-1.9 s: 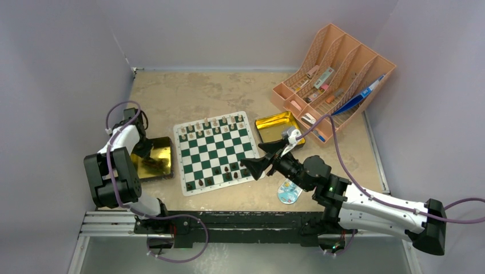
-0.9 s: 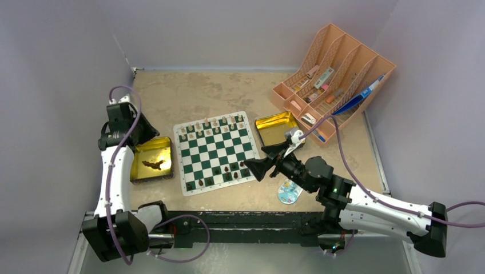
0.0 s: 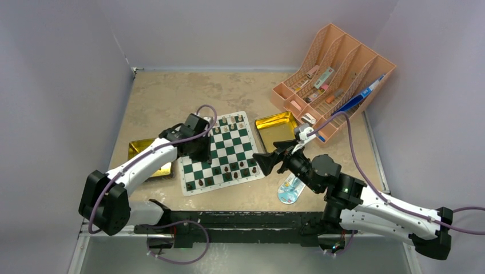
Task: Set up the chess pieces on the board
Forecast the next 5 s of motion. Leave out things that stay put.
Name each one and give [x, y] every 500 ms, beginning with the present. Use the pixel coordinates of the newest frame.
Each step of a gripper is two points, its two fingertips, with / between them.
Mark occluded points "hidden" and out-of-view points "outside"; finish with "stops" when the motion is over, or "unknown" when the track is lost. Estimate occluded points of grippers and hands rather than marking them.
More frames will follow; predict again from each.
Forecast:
dark brown chess pawn: [209, 163] [208, 168] [208, 170] stops
robot's left gripper: [209, 160]/[210, 160] [208, 165]/[210, 165] [206, 170]/[208, 170] [207, 171]/[209, 171] [206, 171]/[211, 172] [206, 160]/[216, 160] [196, 150]/[215, 150] [189, 142]/[210, 135] [168, 154]/[179, 138] [152, 164]/[157, 150] [152, 161]/[155, 153]
robot's right gripper: [254, 153]/[273, 142] [257, 154]/[276, 143] [256, 154]/[275, 144] [256, 154]/[275, 144] [256, 154]/[275, 143] [253, 153]/[272, 142] [251, 158]/[270, 149] [252, 164]/[271, 156] [250, 162]/[268, 154] [255, 158]/[272, 147] [255, 156]/[273, 144]

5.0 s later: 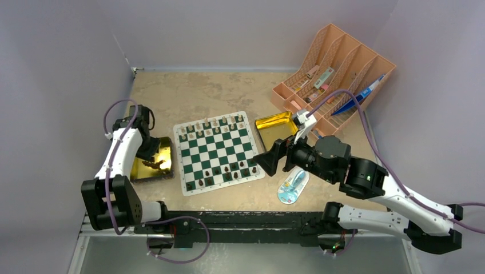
dark brown chess piece: [157, 165] [157, 165] [157, 165] [155, 164] [152, 156] [150, 144] [160, 137] [181, 139] [192, 144] [195, 142] [196, 142]
dark brown chess piece: [148, 163] hidden hidden hidden hidden hidden hidden [175, 137] [187, 141] [190, 140] [191, 140]
robot's left gripper: [152, 161]/[156, 153] [148, 163]/[151, 156] [147, 170]/[151, 163] [148, 167]/[150, 164] [144, 153]/[145, 151] [142, 142]/[143, 141] [150, 133]/[151, 131] [175, 135]/[175, 133] [187, 140]/[187, 138] [190, 138]/[190, 136] [191, 139]/[191, 137]
robot's right gripper: [254, 156]/[273, 144] [248, 157]/[268, 145] [245, 156]/[264, 144] [243, 156]/[262, 144] [241, 155]/[261, 143] [236, 152]/[257, 141] [221, 141]/[240, 134] [217, 154]/[232, 135] [217, 158]/[224, 141] [204, 155]/[208, 142] [202, 155]/[205, 144]

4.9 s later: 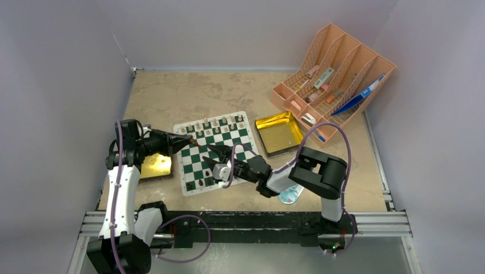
dark brown chess piece: [196, 142] [196, 142] [195, 145] [195, 145] [196, 146] [189, 145] [182, 145] [181, 147] stops
dark brown chess piece: [191, 140] [191, 140] [190, 142] [191, 142] [191, 143] [183, 138] [177, 134] [178, 136] stops
robot's left gripper: [191, 139]/[191, 137] [191, 139]/[191, 137] [192, 141]/[192, 139] [192, 141]/[192, 140] [192, 142]/[192, 141] [183, 139]/[184, 137] [179, 136]/[180, 136] [181, 139]/[182, 139] [178, 141]/[179, 140] stops
robot's right gripper: [202, 156]/[205, 145] [201, 153]/[205, 142] [199, 147]/[203, 137] [196, 151]/[200, 142] [198, 148]/[198, 146] [219, 149]/[220, 148] [216, 134]/[216, 133] [231, 144]/[231, 144] [235, 151]/[236, 150] [231, 150]/[235, 147] [231, 148]/[235, 145]

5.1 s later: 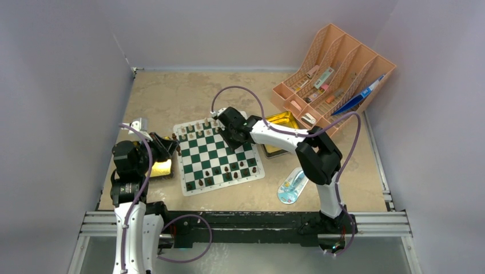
dark brown chess piece: [179, 148] [179, 148] [179, 148] [178, 148] [160, 140] [143, 138] [144, 139] [147, 140] [157, 142] [176, 147] [184, 151]
dark brown chess piece: [174, 137] [174, 137] [174, 137] [174, 137] [152, 129] [130, 127] [130, 128] [134, 128] [145, 132] [166, 138] [176, 143]
robot's left gripper: [177, 141]/[178, 141] [177, 141]/[178, 141] [177, 141]/[178, 141] [176, 141]/[177, 141] [155, 132]/[157, 131] [134, 129]/[135, 128] [135, 130]/[137, 129] [138, 131]/[139, 129] [150, 135]/[151, 134] [172, 141]/[172, 140] [183, 146]/[183, 145]
robot's right gripper: [231, 147]/[235, 144] [231, 150]/[235, 147] [231, 149]/[233, 147] [227, 144]/[229, 143] [196, 160]/[197, 159] [196, 173]/[197, 171] [197, 172]/[198, 171] [196, 174]/[200, 170] [191, 152]/[197, 147] [202, 152]/[207, 139] [195, 162]/[197, 150]

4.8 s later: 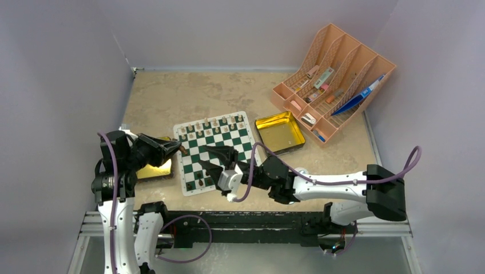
dark brown chess piece: [174, 142] [180, 145] [183, 146] [184, 146] [173, 141] [143, 133] [113, 133] stops
robot's left gripper: [180, 144]/[180, 142] [185, 148]/[186, 146] [186, 148]/[186, 146] [187, 148]/[187, 146] [187, 148]/[187, 146] [148, 135]/[149, 133] [120, 134]/[120, 132] [120, 136]/[121, 134] stops
robot's right gripper: [198, 160]/[201, 147] [190, 161]/[191, 153] [188, 161]/[189, 154] [189, 159]/[190, 154] [189, 156]/[189, 156] [185, 145]/[185, 144] [176, 166]/[176, 166] [180, 176]/[180, 175] [185, 173]/[186, 172] [187, 175]/[188, 174] [188, 176]/[189, 175]

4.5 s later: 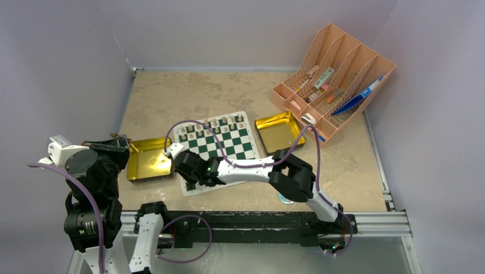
dark brown chess piece: [115, 136] [115, 136] [115, 136] [118, 135] [148, 129] [183, 133] [195, 145] [199, 149] [199, 150] [203, 150] [221, 152]
robot's left gripper: [122, 137]/[123, 135] [122, 137]/[123, 135] [122, 137]/[123, 135] [123, 136]/[124, 134] [151, 129]/[152, 128] [187, 135]/[188, 136] [197, 145]/[197, 147] [199, 150]/[200, 151] [199, 149]/[200, 151] [196, 143]/[201, 154] [177, 130]/[193, 142]
robot's right gripper: [187, 175]/[188, 174] [188, 176]/[189, 175] [188, 175]/[189, 173] [187, 175]/[191, 171] [187, 150]/[193, 146] [213, 131]/[222, 125] [202, 141]/[209, 133] [198, 148]/[204, 142] [198, 149]/[202, 145] [205, 146]/[207, 144] [224, 153]/[226, 151]

